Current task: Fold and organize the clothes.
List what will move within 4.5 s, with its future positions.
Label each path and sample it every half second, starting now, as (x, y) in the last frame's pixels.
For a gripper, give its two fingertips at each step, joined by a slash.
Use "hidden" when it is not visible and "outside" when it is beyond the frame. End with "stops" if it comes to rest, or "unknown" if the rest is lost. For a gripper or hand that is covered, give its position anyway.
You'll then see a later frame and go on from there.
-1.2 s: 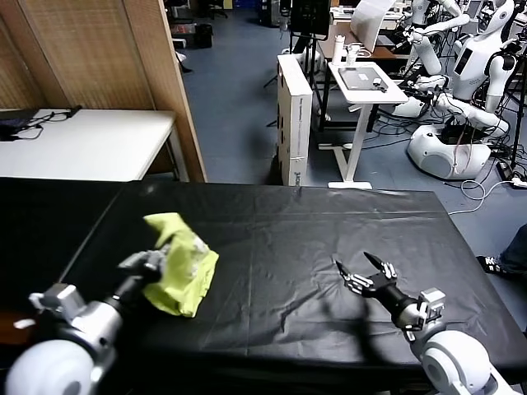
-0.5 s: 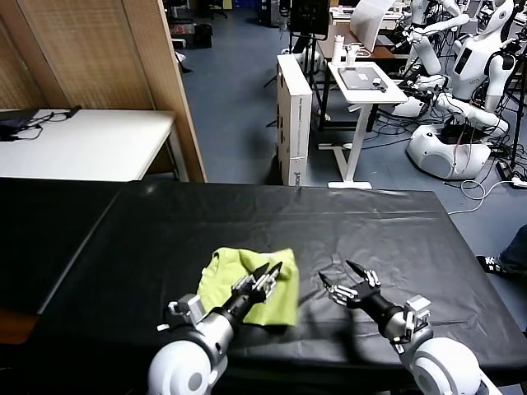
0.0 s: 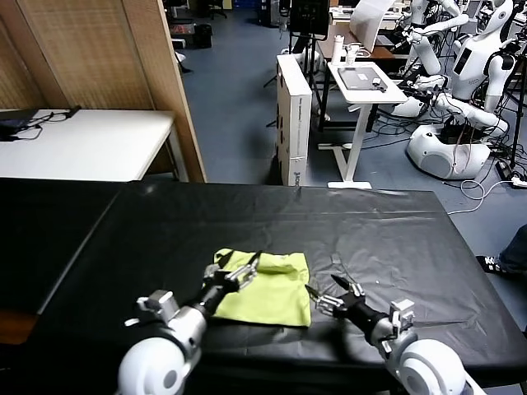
lime green shirt: (262, 288) (269, 284) (276, 279) (284, 274) stops
left gripper: (233, 250)/(262, 251) (198, 258)/(230, 257) (170, 265)/(204, 262) (169, 267)/(201, 265) (165, 273)/(197, 270) (163, 275)/(193, 273) (147, 274)/(183, 270) (128, 288)/(170, 281) (116, 305)/(156, 301) (113, 322)/(152, 319)
right gripper: (306, 285)/(331, 275) (311, 275)/(325, 269) (317, 265)/(323, 263) (321, 254)/(343, 247) (308, 243)/(333, 227) (313, 234)/(337, 218) (320, 233)/(346, 222) (335, 258)/(368, 250) (335, 288)/(370, 278) (339, 315)/(376, 305)

